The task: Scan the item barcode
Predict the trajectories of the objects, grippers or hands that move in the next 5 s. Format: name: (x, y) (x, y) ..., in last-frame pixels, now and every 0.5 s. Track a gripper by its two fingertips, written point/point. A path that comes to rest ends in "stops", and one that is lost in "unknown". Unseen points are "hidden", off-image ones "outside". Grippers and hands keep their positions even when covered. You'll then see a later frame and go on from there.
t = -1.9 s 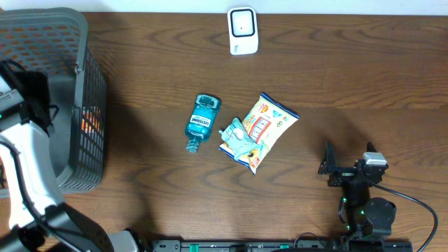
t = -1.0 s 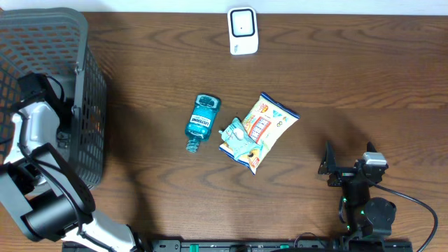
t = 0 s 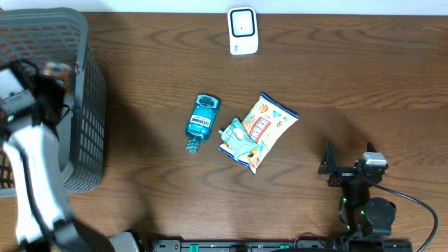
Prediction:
small orange packet: (56, 76) (28, 60) (63, 41) (106, 47) (154, 68) (172, 82) (173, 93) (178, 100) (182, 103) (183, 105) (183, 106)
robot's left gripper: (52, 88)/(52, 87) (28, 75)/(28, 74) (55, 50)/(55, 48) (135, 45)/(136, 45) (149, 71)/(150, 71) (160, 86)/(161, 86) (158, 96)/(159, 95) (167, 102)/(167, 101) (171, 103)/(172, 102) (174, 108)/(175, 107) (166, 114)/(184, 102)

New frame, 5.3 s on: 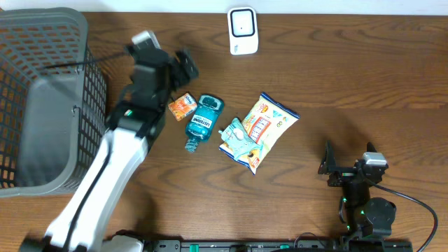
robot's left gripper: (154, 63)/(186, 48) (105, 36)/(157, 40) (98, 40)/(153, 47) (68, 63)/(131, 67) (8, 138)/(79, 133) outside/(50, 183) outside/(42, 219) outside/(47, 222) outside/(30, 236) outside/(29, 229) outside/(31, 225)
robot's right gripper: (328, 141)/(366, 142) (328, 141)/(366, 142) (328, 141)/(365, 142) (301, 154)/(319, 148) (293, 164)/(306, 154) (294, 156)/(309, 148) (250, 133)/(283, 122) (231, 129)/(263, 114) (219, 135)/(249, 117) (221, 147)/(243, 127) (230, 148)/(244, 131)

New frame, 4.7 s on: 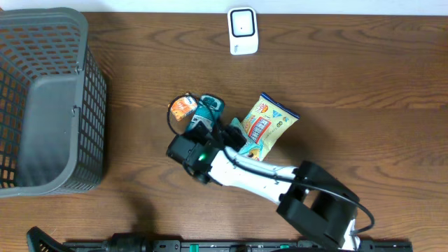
light teal pouch: (239, 139) (241, 137) (242, 135) (242, 134) (236, 137) (230, 139) (232, 134) (239, 125) (246, 117) (248, 113) (251, 110)
robot's left gripper: outside/(31, 225) outside/(33, 221) outside/(37, 215) outside/(37, 215) outside/(35, 216) outside/(35, 216) outside/(40, 198) (24, 165)/(74, 152) (83, 143)/(112, 131) (112, 136)/(149, 136) (123, 148)/(159, 149)
robot's right gripper: (219, 150)/(238, 131) (231, 147)/(245, 130) (230, 139)/(243, 127) (233, 137)/(243, 128) (236, 136)/(240, 133) (219, 141)/(220, 141) (215, 134)/(215, 134) (227, 122)/(227, 122) (241, 116)/(242, 117) (248, 120)/(248, 120) (247, 113)/(247, 114)

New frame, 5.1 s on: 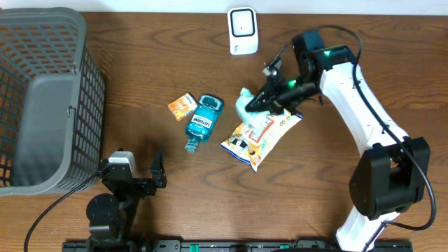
light teal pouch: (251, 109) (256, 80) (250, 46) (244, 13) (241, 4) (239, 4) (239, 6) (249, 12) (293, 20) (378, 46) (420, 101)
robot's right gripper: (248, 109)/(249, 110) (252, 74)/(253, 74) (242, 35)/(243, 35) (244, 16)/(244, 16) (237, 17)/(237, 16) (236, 13)/(237, 13) (239, 15)/(240, 15) (235, 14)/(236, 14) (286, 16)/(287, 16) (382, 56)/(383, 57) (431, 105)/(431, 106)

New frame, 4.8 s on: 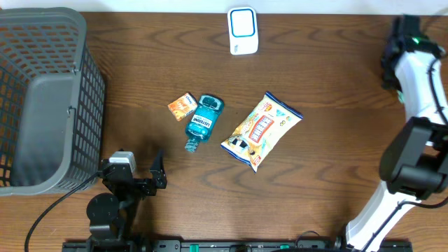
light teal pouch: (407, 88) (444, 127) (443, 146) (443, 146) hidden (443, 146) stops
robot's right gripper: (418, 87)/(419, 88) outside outside (431, 72)/outside (349, 72)/(373, 95) (267, 95)/(294, 109) (248, 110)/(270, 122) (250, 119)/(275, 132) (253, 127)/(261, 131) (255, 126)/(256, 126) (259, 134)/(259, 134)

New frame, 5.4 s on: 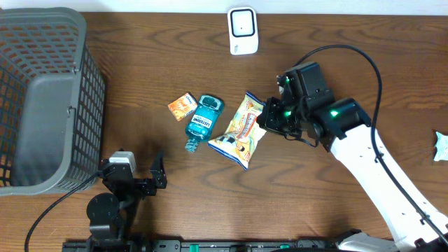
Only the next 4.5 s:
yellow snack bag: (244, 130) (244, 131) (258, 138) (258, 138) (258, 138) (252, 135) (248, 132) (251, 131) (253, 130) (261, 136)
robot's right gripper: (258, 120)/(258, 120) (231, 103)/(261, 113) (236, 123)/(254, 130) (261, 122)/(283, 133) (259, 133)/(269, 138) (263, 136)/(265, 137) (240, 140)/(240, 140) (242, 136)/(242, 136) (251, 125)/(251, 125) (260, 139)/(260, 139)

